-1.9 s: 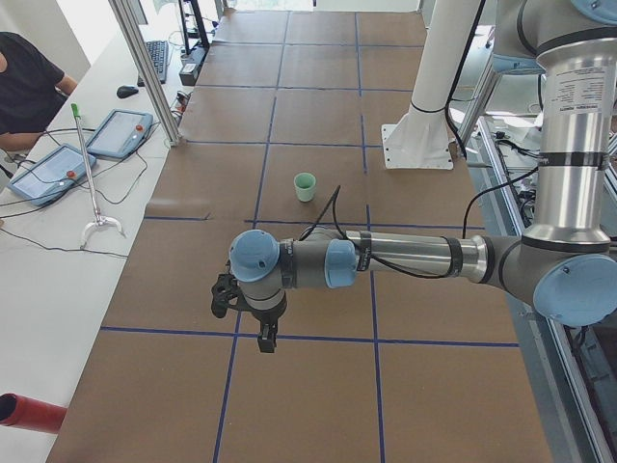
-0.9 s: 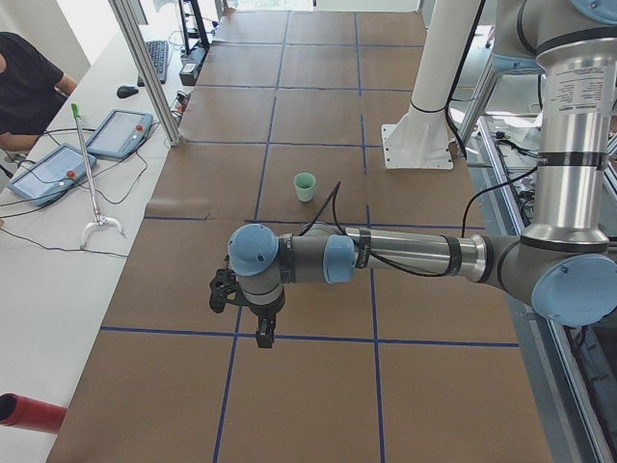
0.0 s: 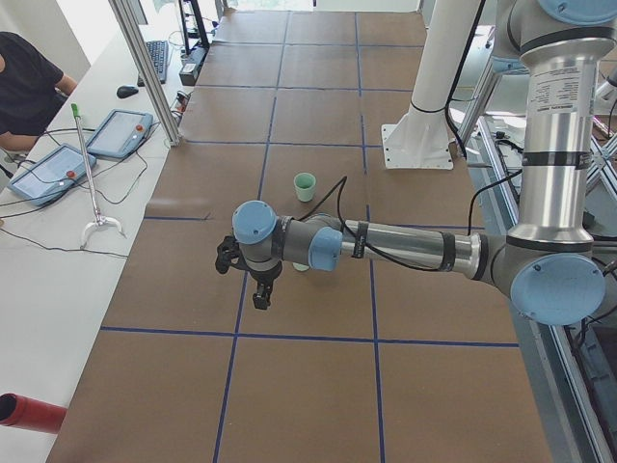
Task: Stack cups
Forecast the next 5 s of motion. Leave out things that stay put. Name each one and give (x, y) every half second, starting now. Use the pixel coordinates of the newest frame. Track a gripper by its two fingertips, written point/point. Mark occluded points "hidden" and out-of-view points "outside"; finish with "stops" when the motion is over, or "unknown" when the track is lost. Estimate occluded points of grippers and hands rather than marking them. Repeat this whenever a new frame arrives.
light green cup: (301, 255) (301, 255) (301, 255) (301, 255) (301, 254) (300, 249) (301, 230) (303, 200) (305, 175) (305, 179) (305, 182)
robot's left gripper: (267, 304)/(276, 273) (287, 284)/(289, 256) (310, 280)/(308, 253) (309, 278)/(307, 253) (306, 280)/(304, 257) (304, 266)/(303, 264) (298, 233)/(298, 232) (298, 186)/(297, 185) (311, 177)/(310, 177) stops

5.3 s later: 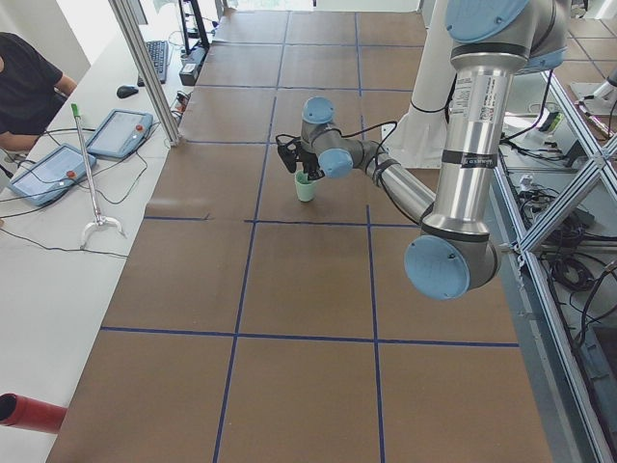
robot's left gripper: (309, 178)/(307, 176) (312, 181)/(303, 165) (293, 211)/(291, 192) (281, 295)/(285, 271) (270, 350)/(273, 320) (272, 353)/(272, 315) (274, 355)/(275, 316) (275, 353)/(275, 315) (276, 352)/(277, 314) (277, 337)/(281, 302) (278, 335)/(282, 300)

